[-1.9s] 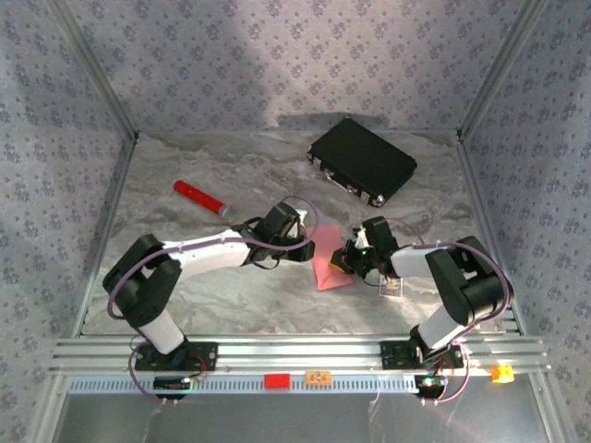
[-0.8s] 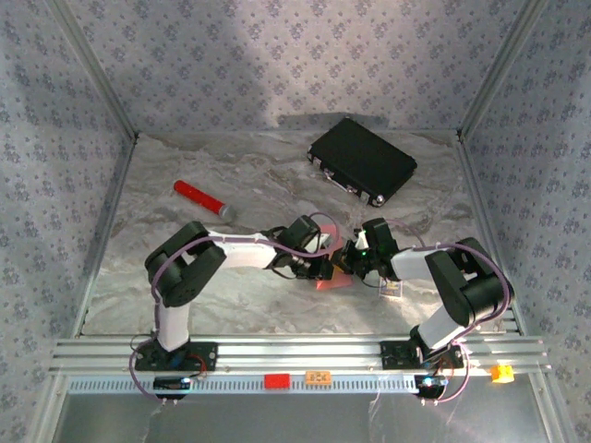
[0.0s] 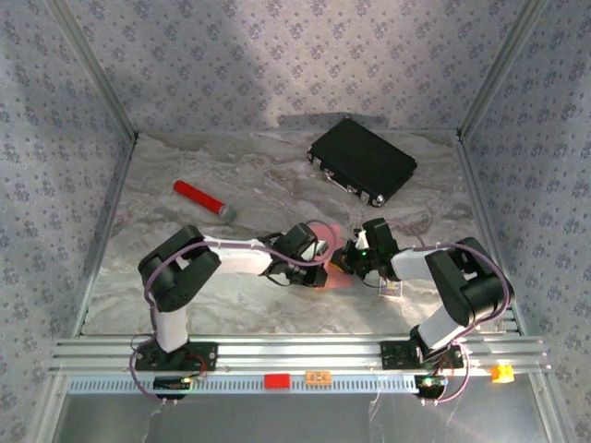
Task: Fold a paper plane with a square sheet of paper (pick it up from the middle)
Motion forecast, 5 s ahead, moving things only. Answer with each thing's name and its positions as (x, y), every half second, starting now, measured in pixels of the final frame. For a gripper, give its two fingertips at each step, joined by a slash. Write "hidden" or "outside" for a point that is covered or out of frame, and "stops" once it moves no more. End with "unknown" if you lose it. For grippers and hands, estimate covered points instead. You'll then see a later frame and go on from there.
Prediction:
robot's left gripper: (323, 284)/(325, 284) (312, 290)/(314, 290) (328, 281)/(329, 281) (315, 291)/(317, 291) (320, 267)/(321, 267) (328, 271)/(329, 271) (325, 280)/(325, 280) (322, 283)/(322, 283) stops
robot's right gripper: (330, 261)/(331, 262) (330, 261)/(331, 262) (330, 261)/(331, 262) (331, 261)/(331, 262) (331, 261)/(331, 262) (331, 261)/(331, 262) (334, 260)/(334, 260) (326, 264)/(327, 264) (342, 252)/(342, 253) (328, 257)/(328, 257) (328, 262)/(329, 262)

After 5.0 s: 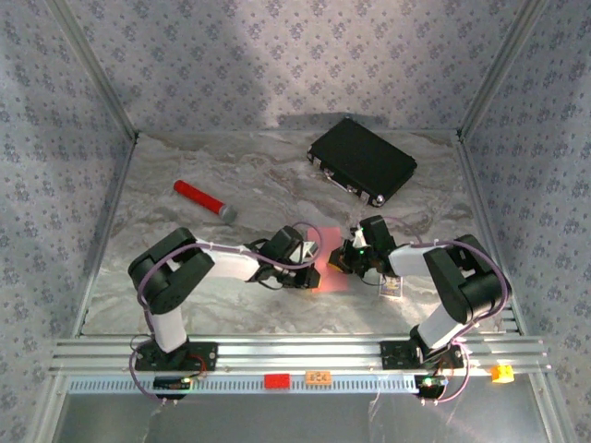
pink folded paper sheet: (327, 259) (327, 259) (327, 259) (327, 259) (327, 259) (326, 258) (326, 257) (327, 258) (330, 256) (339, 253) (344, 250)
robot's left gripper: (319, 285)/(319, 285) (310, 292)/(310, 292) (314, 266)/(315, 266) (322, 264)/(322, 264) (317, 269)/(318, 269) (318, 269)/(318, 269) (318, 269)/(318, 269) (318, 269)/(319, 269) (318, 268)/(319, 269) (302, 251)/(309, 252) (260, 244)/(270, 242)
robot's right gripper: (328, 262)/(329, 262) (328, 261)/(329, 262) (330, 249)/(334, 252) (339, 268)/(344, 272) (337, 274)/(346, 280) (333, 274)/(343, 281) (329, 255)/(338, 263) (331, 253)/(338, 259) (334, 257)/(335, 258) (335, 245)/(336, 245) (348, 241)/(349, 241)

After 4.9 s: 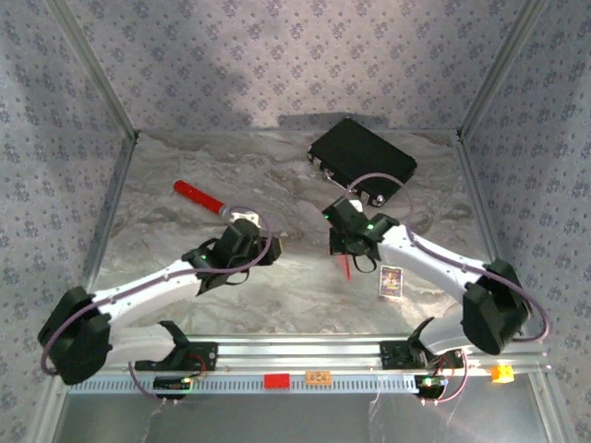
pink folded paper sheet: (345, 251) (340, 245) (319, 257) (301, 260) (301, 260) (300, 261) (297, 263) stops
robot's left gripper: (268, 246)/(277, 245) (226, 244)/(237, 240) (218, 247)/(230, 242) (218, 248)/(231, 243) (238, 256)/(251, 252) (252, 257)/(264, 254) (261, 261)/(272, 257) (274, 268)/(284, 263) (277, 271)/(286, 267) (278, 271)/(286, 267) (280, 264)/(288, 259)
robot's right gripper: (344, 240)/(345, 240) (337, 242)/(338, 242) (308, 258)/(309, 257) (284, 265)/(296, 262) (316, 256)/(318, 257) (310, 262)/(311, 263) (305, 265)/(305, 265) stops

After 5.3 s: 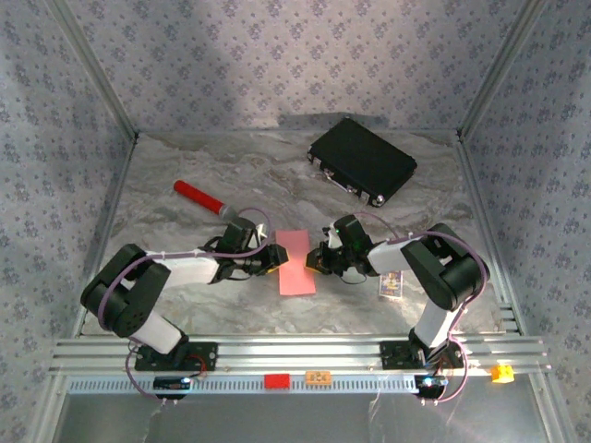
robot's left gripper: (282, 263)/(288, 259) (284, 264)/(286, 263) (286, 262)/(286, 262) (286, 262)/(286, 262) (286, 262)/(286, 262) (286, 262)/(286, 262) (286, 262)/(286, 262) (285, 262)/(286, 262) (267, 266)/(280, 257) (256, 260)/(267, 253) (270, 250)/(275, 247)
robot's right gripper: (305, 264)/(306, 265) (304, 263)/(306, 265) (304, 259)/(312, 263) (295, 266)/(309, 263) (285, 301)/(295, 283) (285, 293)/(294, 277) (290, 287)/(295, 279) (292, 285)/(293, 283) (292, 281)/(293, 280) (287, 280)/(288, 280) (284, 288)/(285, 288)

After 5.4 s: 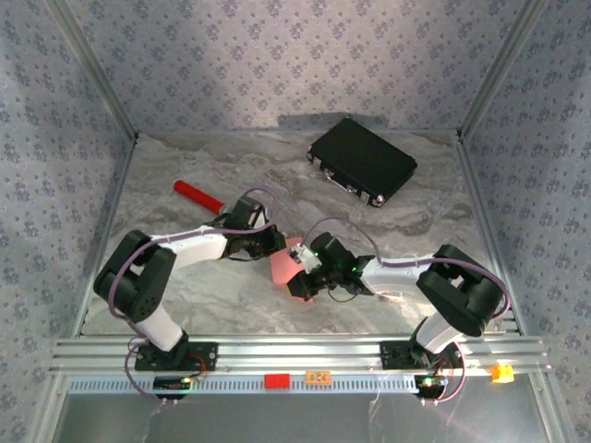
robot's right gripper: (287, 288)/(287, 288) (288, 287)/(288, 286) (296, 279)/(296, 279) (298, 275)/(299, 275) stops

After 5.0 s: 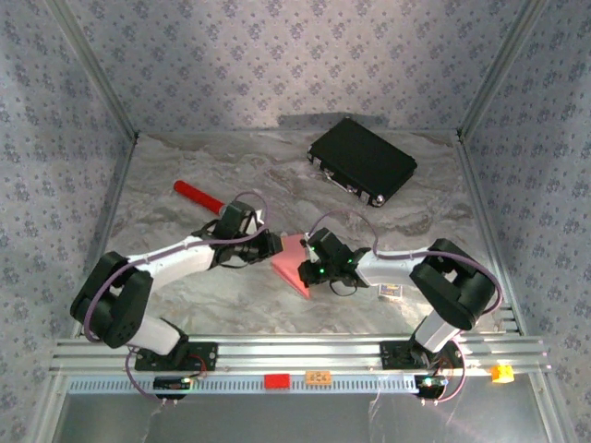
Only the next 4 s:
robot's left gripper: (279, 250)/(282, 249) (286, 254)/(286, 253) (289, 265)/(289, 265) (289, 268)/(289, 268) stops
robot's right gripper: (302, 273)/(302, 273) (300, 271)/(301, 271) (300, 271)/(301, 271) (300, 271)/(301, 271) (301, 270)/(301, 270) (301, 265)/(308, 264) (289, 282)/(290, 282) stops

